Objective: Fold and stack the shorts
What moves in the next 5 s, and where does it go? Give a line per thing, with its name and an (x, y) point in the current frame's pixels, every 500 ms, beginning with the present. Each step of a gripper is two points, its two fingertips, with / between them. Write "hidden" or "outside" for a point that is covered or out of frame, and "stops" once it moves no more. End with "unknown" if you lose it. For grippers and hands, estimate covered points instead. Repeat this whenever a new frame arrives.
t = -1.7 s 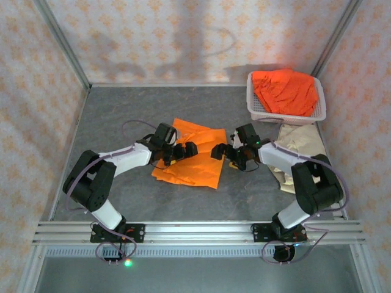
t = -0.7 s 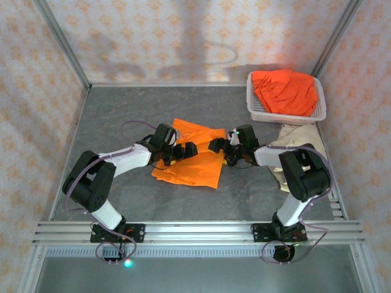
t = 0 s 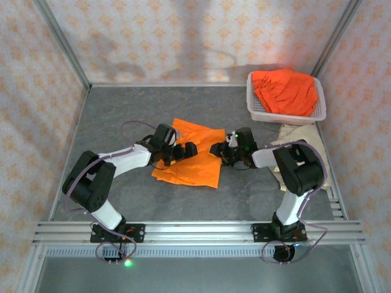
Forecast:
light orange shorts: (192, 154) (201, 154) (215, 153) (237, 152) (259, 151) (276, 148) (286, 143) (291, 146) (295, 149) (299, 151) (299, 151)
robot's left gripper: (178, 159)/(195, 153) (172, 151)/(189, 146) (169, 148)/(186, 143) (169, 148)/(186, 143) (169, 148)/(186, 144) (168, 147)/(186, 143) (169, 145)/(186, 141) (168, 144)/(185, 141) (163, 142)/(180, 139) (159, 144)/(176, 140) (157, 147)/(174, 142)
robot's right gripper: (208, 152)/(213, 157) (215, 156)/(215, 156) (238, 150)/(238, 150) (267, 139)/(267, 139) (278, 131)/(278, 130) (287, 124)/(287, 123) (302, 124)/(302, 124) (310, 126)/(313, 124) (305, 119)/(332, 116) (274, 102)/(299, 107) (262, 84)/(282, 89)

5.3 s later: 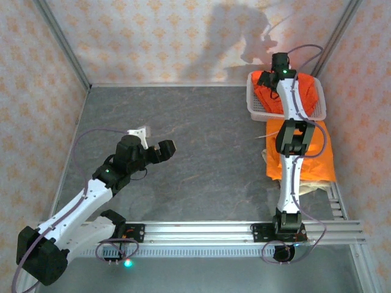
red-orange shorts: (285, 92) (285, 92) (285, 91) (282, 90) (272, 86) (264, 72) (246, 77) (220, 99) (193, 121) (188, 126) (188, 126)
robot's left gripper: (156, 148)/(173, 144) (155, 151)/(173, 147) (156, 153)/(174, 148) (154, 151)/(172, 147) (151, 151)/(169, 147) (150, 152)/(168, 148) (150, 152)/(167, 148) (144, 151)/(161, 146) (157, 152)/(174, 147) (176, 143)/(188, 140) (186, 137)/(187, 137)
robot's right gripper: (263, 83)/(280, 90) (260, 87)/(272, 96) (264, 90)/(266, 92) (265, 85)/(265, 85) (263, 70)/(263, 70) (259, 45)/(259, 45) (207, 22)/(207, 22) (186, 101)/(186, 101) (196, 130)/(196, 130) stops

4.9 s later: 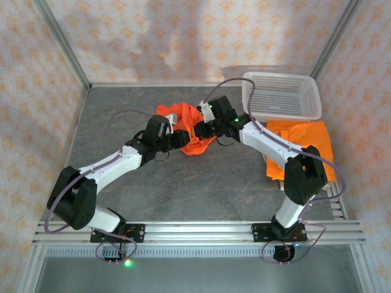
red-orange shorts: (188, 126) (186, 126) (180, 124) (153, 109) (138, 101) (156, 117) (174, 132) (181, 139) stops
robot's left gripper: (185, 138)/(189, 137) (174, 131)/(174, 131) (150, 134)/(150, 134) (101, 82)/(101, 82) (137, 125)/(137, 125) (199, 165)/(199, 165) (216, 167)/(233, 167) (150, 149)/(169, 140) (126, 176)/(141, 160) (128, 150)/(143, 139) (135, 149)/(146, 143)
robot's right gripper: (195, 131)/(195, 131) (195, 132)/(195, 132) (197, 117)/(197, 117) (174, 68)/(174, 68) (181, 64)/(181, 64) (208, 111)/(208, 111) (214, 108)/(226, 105) (210, 108)/(230, 108) (197, 153)/(216, 154) (202, 163)/(221, 165) (203, 163)/(222, 164)

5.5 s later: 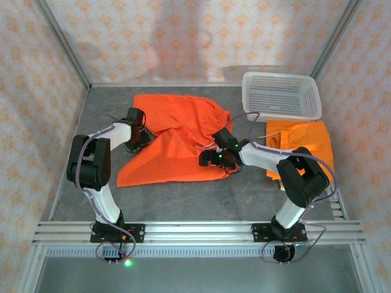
red-orange shorts: (180, 139) (175, 140) (173, 141) (174, 141) (174, 141) (178, 136) (178, 136) (178, 136) (178, 136) (175, 136) (171, 135)
robot's left gripper: (142, 147)/(144, 146) (118, 129)/(118, 129) (108, 135)/(124, 120) (128, 166)/(142, 151) (130, 179)/(144, 164) (128, 179)/(142, 165) (117, 176)/(132, 159) (126, 137)/(141, 122) (142, 116)/(153, 108) (152, 106)/(152, 106) (154, 97)/(171, 101)
robot's right gripper: (203, 163)/(222, 164) (204, 163)/(223, 165) (203, 161)/(222, 164) (191, 122)/(210, 126) (191, 115)/(208, 121) (205, 109)/(222, 116) (203, 106)/(220, 113) (199, 113)/(218, 117) (219, 137)/(239, 138) (225, 145)/(245, 146) (227, 151)/(247, 153)

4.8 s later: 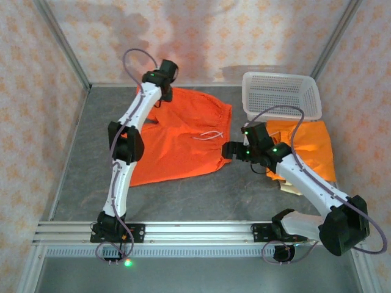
red-orange shorts: (172, 135) (171, 135) (171, 135) (171, 136) (174, 139) (178, 142) (178, 142) (178, 142) (164, 136) (150, 130) (140, 124)
robot's left gripper: (151, 96)/(163, 97) (128, 110)/(144, 106) (134, 115)/(146, 108) (143, 107)/(143, 107) (184, 103)/(184, 103) (191, 117)/(204, 123) (160, 101)/(175, 99) (165, 116)/(176, 111) (168, 105)/(168, 105) (126, 80)/(127, 79) (137, 97)/(141, 96)
robot's right gripper: (226, 151)/(247, 152) (226, 153)/(247, 155) (225, 154)/(246, 156) (227, 154)/(248, 156) (233, 157)/(254, 161) (238, 160)/(259, 165) (235, 160)/(255, 165) (233, 160)/(254, 165) (233, 161)/(253, 166) (229, 163)/(249, 168) (200, 143)/(220, 145)

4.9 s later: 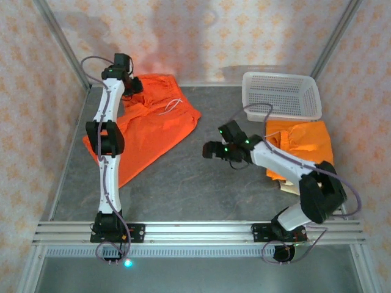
red-orange shorts: (139, 125) (141, 124) (141, 124) (141, 124) (148, 127) (166, 145) (177, 154) (178, 154) (178, 154) (176, 153) (175, 150)
robot's left gripper: (134, 92)/(138, 91) (125, 82)/(125, 82) (123, 81)/(123, 81) (123, 82)/(123, 82) (116, 82)/(116, 82) (120, 86)/(120, 86) (118, 95)/(128, 89) (138, 109)/(152, 100) (150, 135)/(162, 126) (141, 135)/(153, 126) (140, 128)/(153, 120)
robot's right gripper: (207, 153)/(227, 155) (180, 120)/(199, 121) (189, 113)/(204, 118) (191, 113)/(197, 116) (206, 123)/(206, 123) (233, 144)/(233, 144) (245, 159)/(245, 159) (232, 143)/(252, 150) (204, 112)/(225, 117) (197, 110)/(215, 115) (207, 108)/(224, 116)

